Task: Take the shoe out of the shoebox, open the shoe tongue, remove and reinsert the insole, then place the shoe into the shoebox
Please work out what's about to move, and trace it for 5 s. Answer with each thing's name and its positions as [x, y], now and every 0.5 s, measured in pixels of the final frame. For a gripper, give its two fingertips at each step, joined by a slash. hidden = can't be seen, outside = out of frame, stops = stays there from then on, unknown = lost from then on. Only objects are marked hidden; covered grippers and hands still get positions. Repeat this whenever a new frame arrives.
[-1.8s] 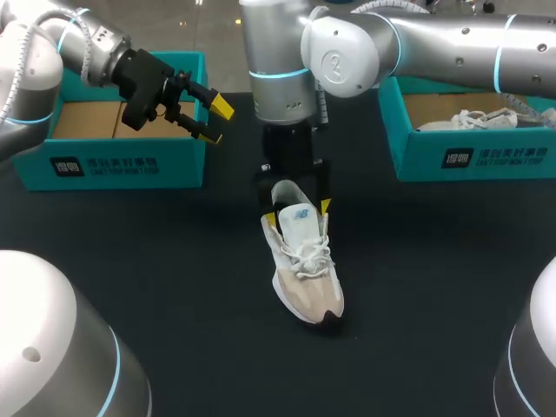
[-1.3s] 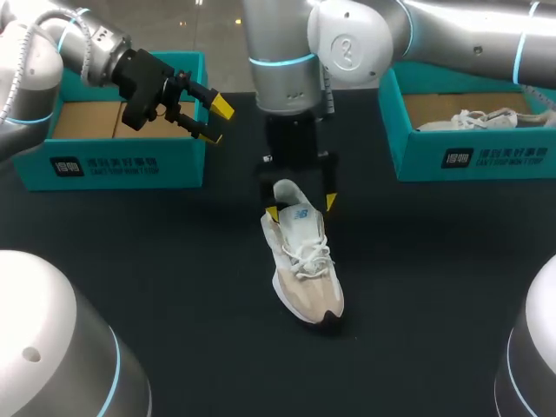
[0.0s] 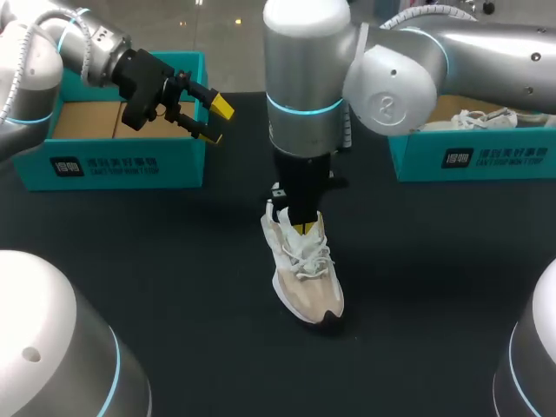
right gripper: [301, 235]/[306, 234] [298, 233]/[303, 232] [297, 226]/[301, 225] [299, 217]/[303, 216] [303, 205]/[307, 204] [301, 202]/[305, 200] [294, 198]/[299, 192] [281, 190]/[283, 172] [284, 184]/[287, 166] [292, 196]/[285, 169] [292, 210]/[282, 179]

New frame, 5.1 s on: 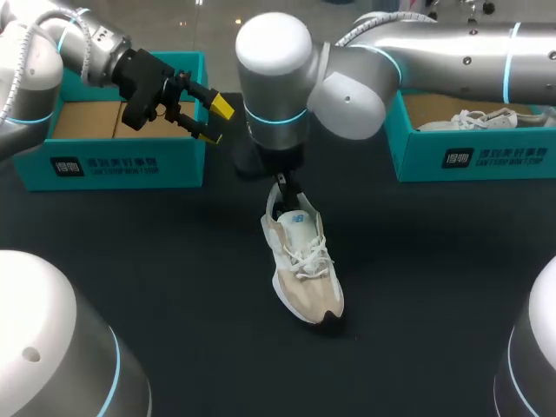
white and beige sneaker: [303, 255] [303, 255] [305, 248] [314, 226] [330, 195] [345, 163] [382, 141] [420, 117] [450, 103] [472, 89] [472, 79]
right gripper: [291, 213]/[281, 182] [288, 211]/[281, 191] [288, 200]/[285, 193] [297, 178]/[295, 171] [312, 144]/[310, 137] [328, 110]/[326, 103] [358, 90]/[356, 84] [397, 70]/[396, 63] [430, 58]/[430, 52] [456, 47]/[457, 41] [462, 39]/[464, 33]

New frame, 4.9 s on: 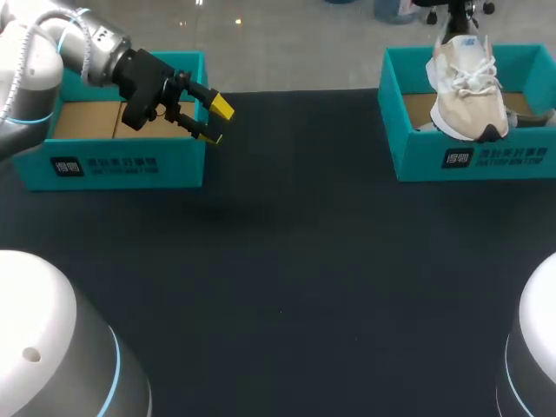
white and beige sneaker: [467, 82] [489, 69] [498, 59] [491, 52] [482, 45] [480, 47] [482, 55] [478, 70] [474, 85] [472, 92] [472, 95]
right gripper: [455, 42]/[456, 36] [491, 30]/[494, 25] [515, 24]/[519, 19] [527, 27]/[534, 24] [537, 32]/[546, 31] [541, 39]/[551, 39] [541, 48]/[551, 48] [538, 66]/[548, 66] [533, 81]/[543, 81] [529, 92]/[540, 92] [519, 89]/[553, 87]

